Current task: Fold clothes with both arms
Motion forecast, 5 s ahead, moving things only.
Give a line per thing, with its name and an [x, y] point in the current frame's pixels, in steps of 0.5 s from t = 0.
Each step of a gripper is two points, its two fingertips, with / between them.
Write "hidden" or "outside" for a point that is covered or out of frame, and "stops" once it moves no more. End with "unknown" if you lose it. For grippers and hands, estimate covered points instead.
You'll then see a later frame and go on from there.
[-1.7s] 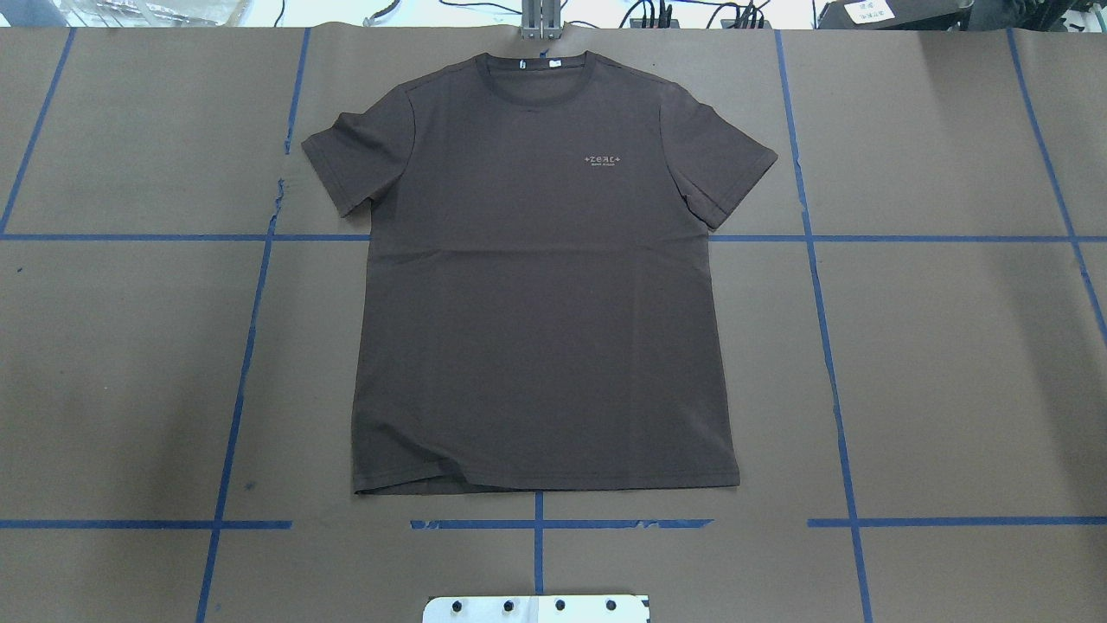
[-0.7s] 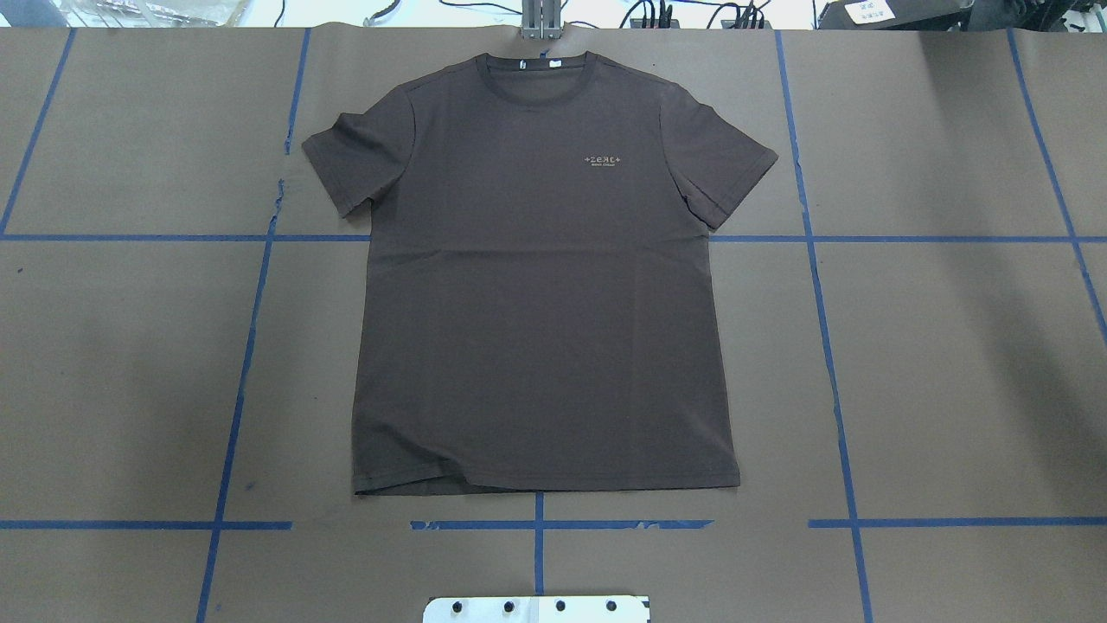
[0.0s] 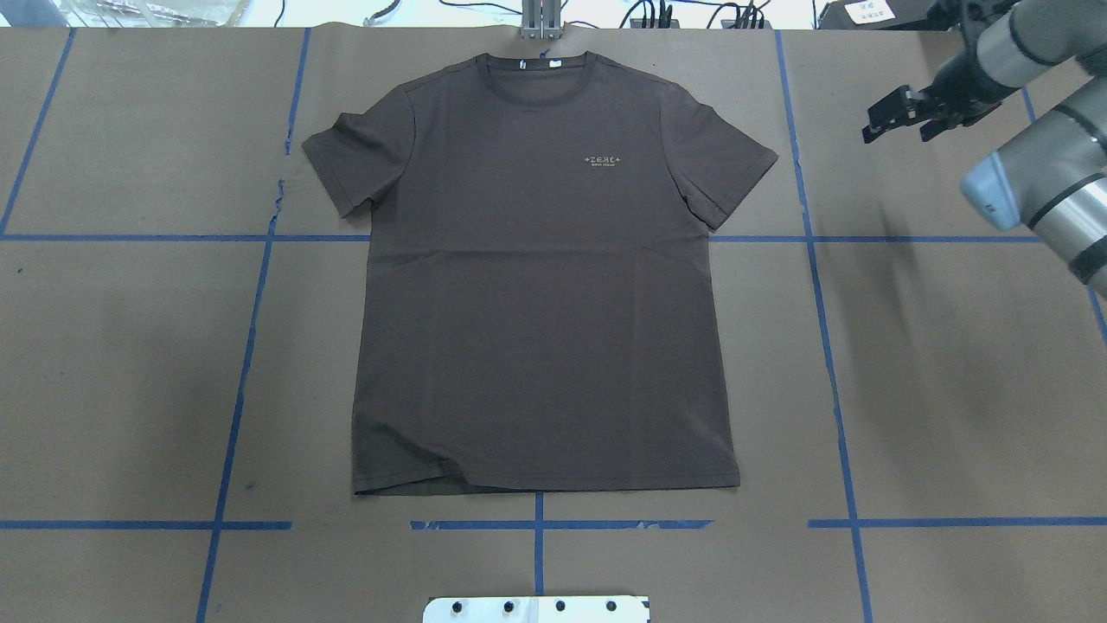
robot's left gripper: outside outside outside outside outside outside outside outside outside outside/[5, 75] [155, 100]/[216, 105]
robot's right gripper: [864, 140]/[917, 138] [778, 165]/[831, 165] [739, 159]/[792, 159] [734, 157]/[787, 156] [739, 159]/[786, 158] [750, 157]/[758, 156] [733, 141]/[734, 141] [640, 117]/[641, 117] [589, 135]/[602, 134] [578, 132]/[633, 134] [690, 141]/[752, 145]

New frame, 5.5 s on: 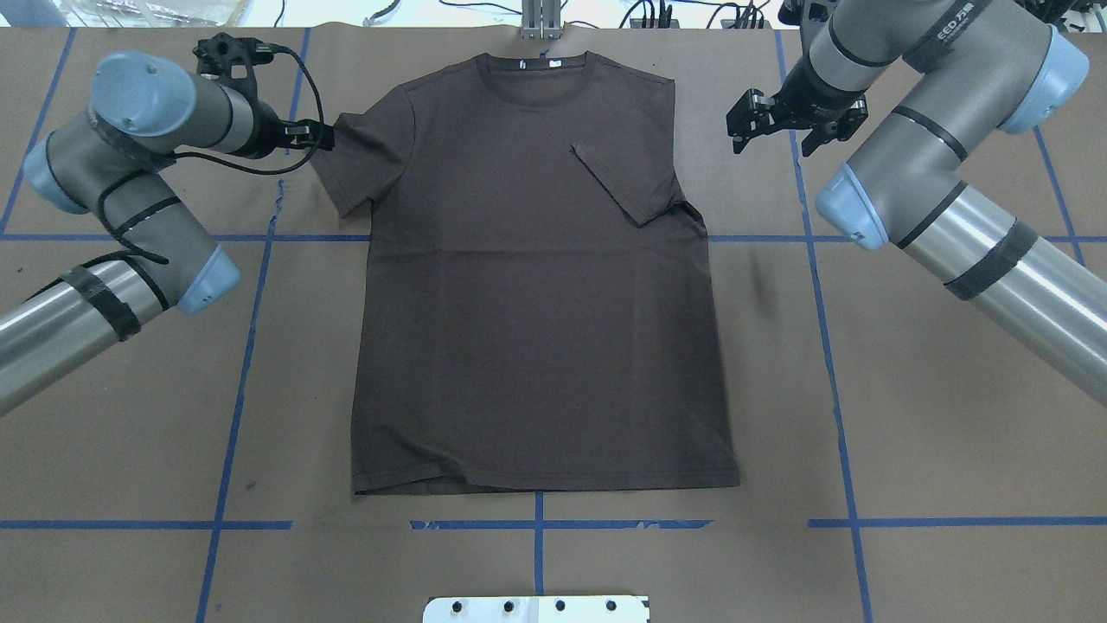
robot's left gripper: [272, 144]/[328, 144] [294, 140]/[348, 139] [287, 139]/[338, 139] [296, 141]/[333, 141] [316, 142]/[318, 142] [340, 129]/[342, 129] [420, 125]/[422, 125] [458, 133]/[460, 132] [446, 141]/[496, 130] [369, 175]/[432, 172] [319, 182]/[385, 183]
robot's right gripper: [737, 149]/[800, 152] [734, 150]/[797, 153] [732, 150]/[794, 153] [732, 149]/[794, 152] [731, 149]/[793, 152] [730, 148]/[793, 151] [729, 147]/[791, 150] [728, 149]/[790, 152] [717, 167]/[780, 172] [719, 279]/[783, 289] [683, 421]/[750, 434]

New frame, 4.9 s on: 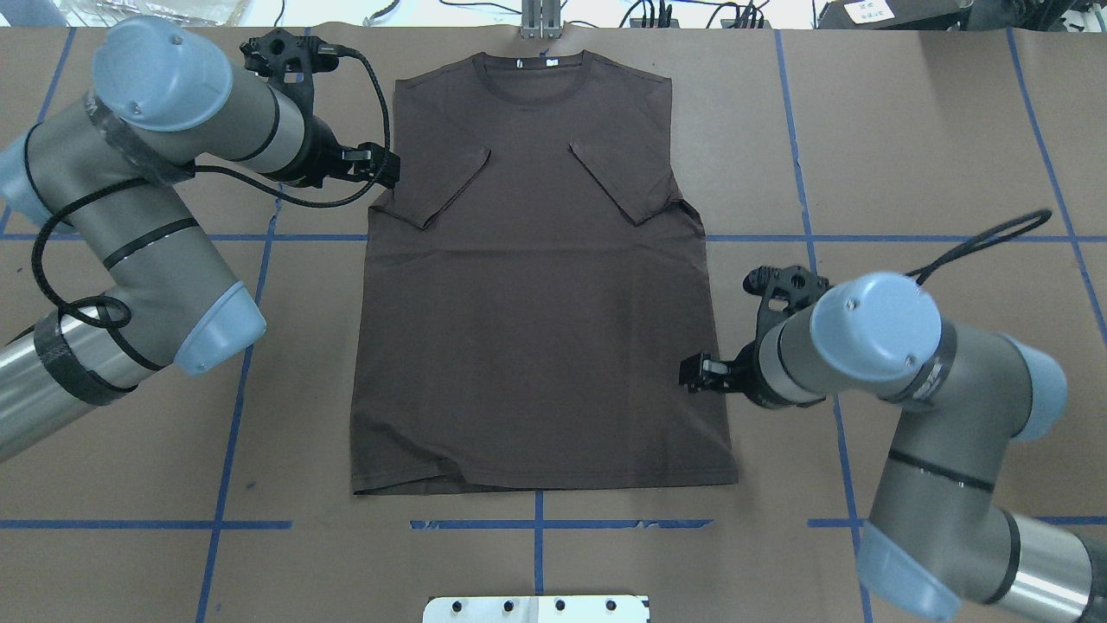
robot's left gripper: [325, 180]/[391, 181] [313, 184]/[379, 185] [312, 184]/[378, 185] [311, 183]/[377, 184] [309, 181]/[376, 183] [292, 197]/[359, 196] [293, 358]/[358, 335] [338, 496]/[395, 467] [343, 511]/[390, 487] [338, 511]/[382, 490] [347, 504]/[390, 483]
robot's right gripper: [693, 387]/[760, 399] [679, 453]/[745, 467] [696, 461]/[759, 474] [708, 467]/[745, 474] [713, 470]/[725, 472] [710, 472]/[712, 472] [699, 465]/[701, 466] [697, 456]/[699, 457] [697, 449]/[699, 449] stops

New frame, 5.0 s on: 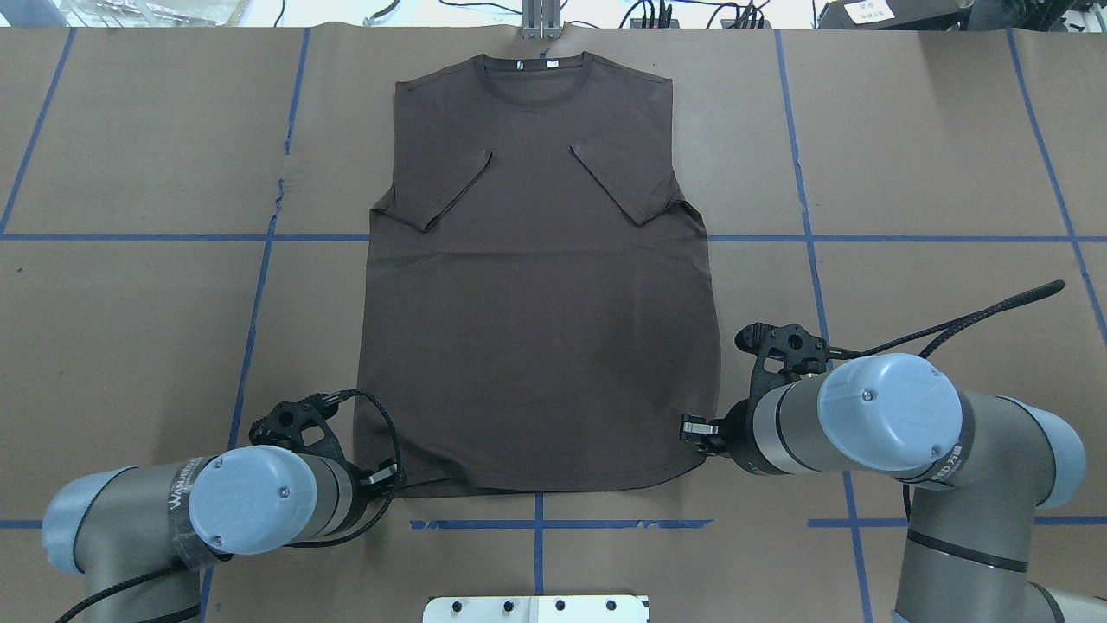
dark brown t-shirt: [538, 284] [538, 284] [538, 284] [537, 284] [534, 283] [530, 287] [532, 344] [534, 389] [533, 337] [533, 305] [529, 288]
robot's left gripper: [347, 505]/[390, 484] [346, 498]/[386, 478] [351, 493]/[379, 479] [364, 486]/[365, 486] [348, 476]/[349, 476] [323, 481]/[324, 481] [317, 533]/[319, 533] outside [310, 498]/[312, 498] [307, 302]/[309, 302] [323, 231]/[324, 231]
robot's right gripper: [703, 447]/[705, 447] [703, 447]/[705, 447] [703, 446]/[705, 446] [703, 445]/[705, 446] [708, 441]/[710, 442] [730, 441]/[732, 441] [753, 483]/[755, 484] [783, 541]/[785, 541] [756, 394]/[758, 395] [730, 240]/[732, 240] [689, 172]/[691, 173]

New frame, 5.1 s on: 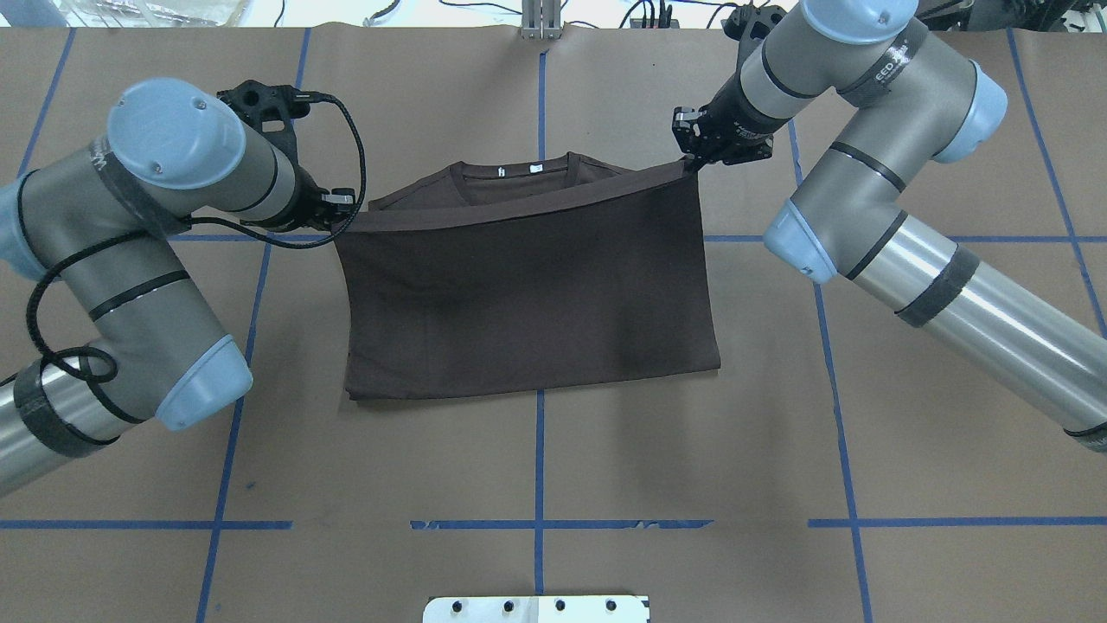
dark brown t-shirt: [528, 284] [531, 275] [531, 275] [531, 277] [531, 278] [531, 279] [531, 279] [560, 310] [592, 345] [623, 379] [639, 409]
robot's left gripper: [324, 222]/[326, 222] [324, 207]/[326, 207] [339, 194]/[340, 194] [347, 188]/[351, 187] [326, 186]/[379, 179] [321, 180]/[387, 171] [322, 178]/[389, 168] [320, 177]/[388, 168] [321, 175]/[388, 165] [325, 173]/[393, 161] [349, 217]/[417, 203]
robot's right gripper: [689, 167]/[691, 168] [704, 172]/[705, 173] [683, 160]/[685, 160] [674, 155]/[676, 156] [659, 176]/[698, 187] [673, 277]/[730, 292] [672, 314]/[728, 327] [685, 335]/[698, 338] [713, 379]/[714, 379] [773, 531]/[775, 532] [772, 606]/[800, 610]

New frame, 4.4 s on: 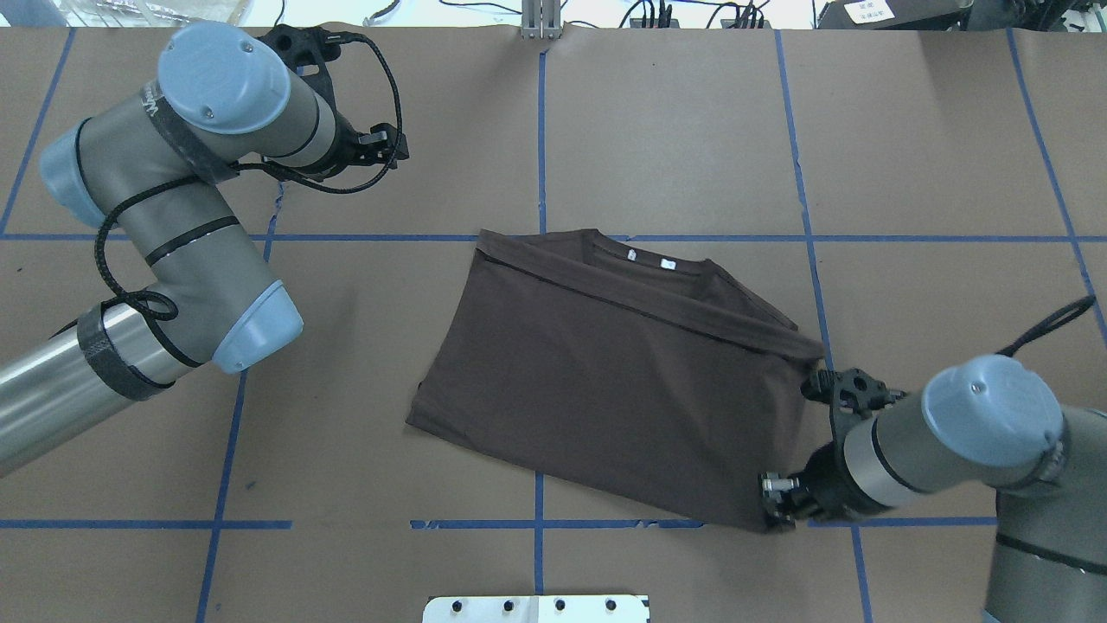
dark brown t-shirt: [621, 376] [637, 405] [654, 435] [657, 441] [657, 441] [653, 438] [640, 427] [568, 368] [542, 327] [537, 307] [534, 306]
robot's left gripper: [324, 173]/[392, 162] [344, 201]/[412, 188] [399, 383]/[466, 356] [421, 486]/[481, 454] [427, 469]/[481, 439] [446, 445]/[461, 437] [439, 400]/[443, 398] [397, 262]/[401, 260] [439, 170]/[442, 169] [453, 144]/[458, 142] [417, 138]/[471, 127]
robot's right gripper: [767, 508]/[768, 509] [779, 619]/[803, 621] [726, 452]/[790, 473] [702, 368]/[766, 396] [695, 361]/[758, 389] [697, 358]/[760, 386] [700, 354]/[763, 382] [704, 344]/[767, 373] [703, 332]/[765, 360] [690, 326]/[751, 354] [668, 327]/[735, 345]

